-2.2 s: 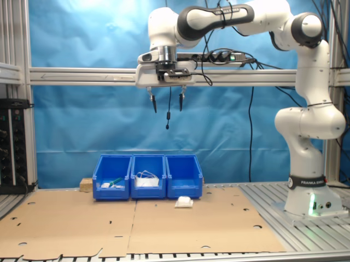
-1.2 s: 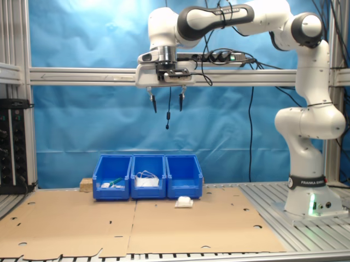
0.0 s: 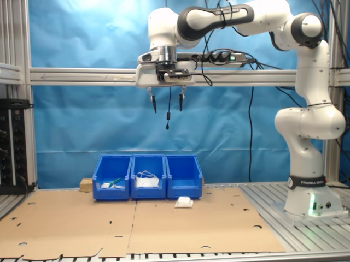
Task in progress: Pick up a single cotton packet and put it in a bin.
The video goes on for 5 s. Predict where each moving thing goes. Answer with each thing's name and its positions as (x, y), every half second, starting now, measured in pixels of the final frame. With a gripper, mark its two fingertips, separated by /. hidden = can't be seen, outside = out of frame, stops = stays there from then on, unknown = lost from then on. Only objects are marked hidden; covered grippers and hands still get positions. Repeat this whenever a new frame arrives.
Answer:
gripper: (157, 114)/(180, 112) (157, 114)/(180, 112) (157, 116)/(181, 114) (157, 124)/(179, 122) (166, 146)/(188, 143) (174, 159)/(194, 156) (171, 161)/(191, 158) (172, 169)/(192, 167) (176, 181)/(196, 179) (176, 188)/(195, 186) (175, 191)/(194, 190)

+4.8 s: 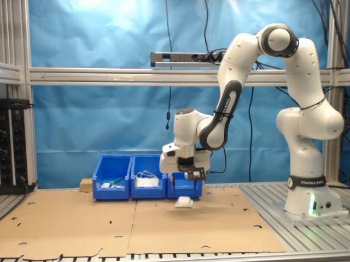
gripper: (175, 190)/(194, 188) (175, 194)/(194, 192) (176, 197)/(195, 195) (174, 200)/(192, 198) (173, 201)/(192, 199) (173, 201)/(192, 199) (173, 200)/(192, 199) (174, 201)/(193, 199) (175, 201)/(194, 199) (178, 201)/(191, 200) (182, 200)/(187, 200)

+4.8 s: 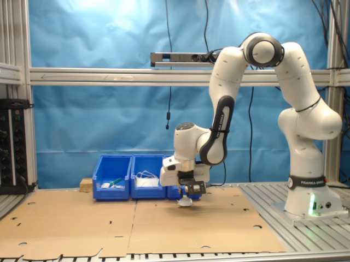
white cotton packet: (185, 201) (184, 201) (181, 192) (181, 183) (183, 176) (183, 167) (183, 164) (184, 164) (184, 165) (183, 175) (183, 182)
gripper: (180, 201)/(189, 200) (183, 200)/(185, 200) (181, 193)/(183, 193) (179, 183)/(180, 183) (183, 178)/(185, 178) (181, 167)/(183, 167) (182, 164)/(183, 164) (182, 164)/(184, 164) (182, 164)/(184, 164) (182, 164)/(184, 164) (178, 165)/(189, 164)

